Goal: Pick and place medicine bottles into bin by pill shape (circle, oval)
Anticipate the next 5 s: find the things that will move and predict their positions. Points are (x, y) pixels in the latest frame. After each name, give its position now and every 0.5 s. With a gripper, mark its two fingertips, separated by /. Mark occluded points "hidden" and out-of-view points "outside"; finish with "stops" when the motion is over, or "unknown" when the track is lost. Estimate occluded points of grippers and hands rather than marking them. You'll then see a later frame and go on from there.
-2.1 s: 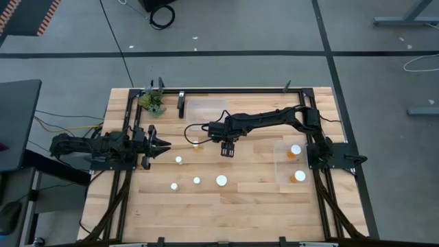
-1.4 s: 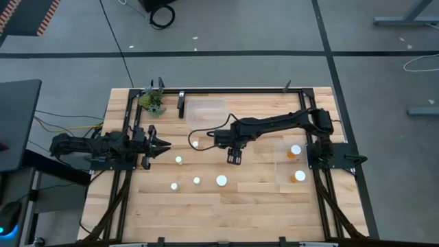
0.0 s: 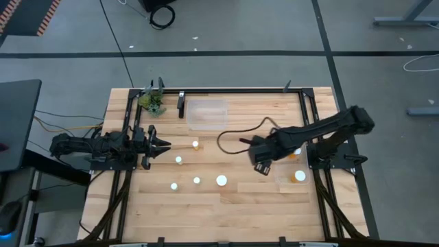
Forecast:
robot's right gripper: (261, 158)/(265, 149) (282, 161)/(288, 154) (289, 167)/(295, 160) (291, 167)/(297, 161) (290, 168)/(297, 161) (290, 168)/(298, 160) (286, 166)/(294, 158) (279, 161)/(287, 153) (268, 163)/(275, 155) (249, 169)/(254, 159) (226, 175)/(228, 163)

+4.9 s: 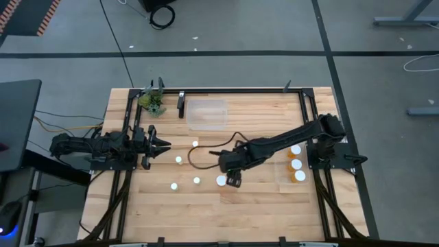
large amber pill bottle: (222, 180) hidden hidden hidden hidden hidden hidden hidden (278, 158) (282, 154) (281, 153)
robot's right gripper: (230, 173)/(233, 161) (217, 180)/(216, 167) (216, 189)/(214, 176) (219, 187)/(217, 175) (221, 185)/(220, 175) (226, 180)/(226, 169) (235, 173)/(236, 162) (257, 164)/(261, 154) (276, 159)/(281, 151) (282, 157)/(287, 148) (279, 156)/(284, 148)

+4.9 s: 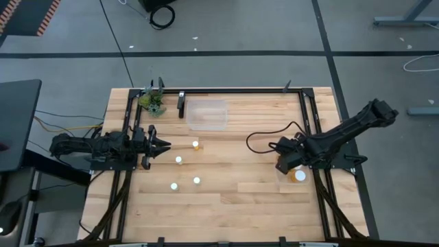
robot's right gripper: (280, 157)/(285, 149) (277, 154)/(283, 146) (277, 154)/(284, 145) (266, 153)/(272, 143) (248, 154)/(252, 143) (233, 149)/(234, 137) (213, 145)/(212, 133) (201, 151)/(199, 139) (194, 151)/(191, 140) stops

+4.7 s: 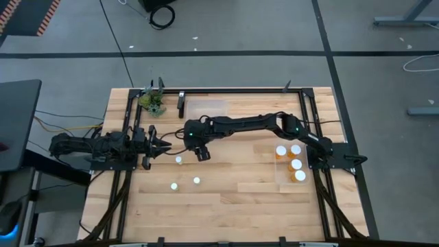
robot's right gripper: (193, 151)/(191, 140) (196, 150)/(194, 141) (196, 148)/(195, 142) (198, 143)/(197, 137) (201, 127)/(201, 121) (205, 115)/(206, 110) (215, 115)/(216, 110) (215, 114)/(217, 108) (214, 113)/(215, 106) (208, 116)/(209, 109) (202, 131)/(202, 123)

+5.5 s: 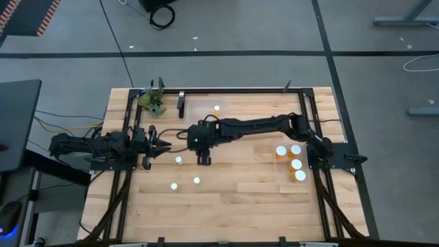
robot's right gripper: (196, 151)/(196, 142) (193, 167)/(192, 158) (192, 181)/(190, 170) (190, 186)/(188, 173) (194, 187)/(191, 174) (197, 186)/(195, 176) (196, 184)/(195, 175) (197, 180)/(195, 173) (197, 175)/(196, 167) (195, 176)/(195, 167) (193, 181)/(192, 170)

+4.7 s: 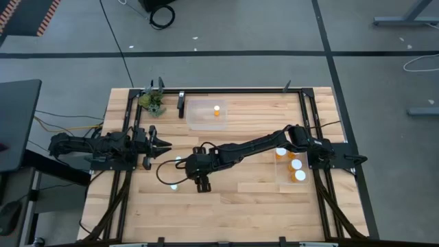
robot's right gripper: (192, 179)/(191, 169) (196, 182)/(195, 171) (197, 179)/(196, 172) (198, 175)/(197, 169) (199, 157)/(199, 151) (201, 136)/(201, 130) (205, 122)/(206, 117) (211, 118)/(213, 113) (216, 122)/(218, 117) stops

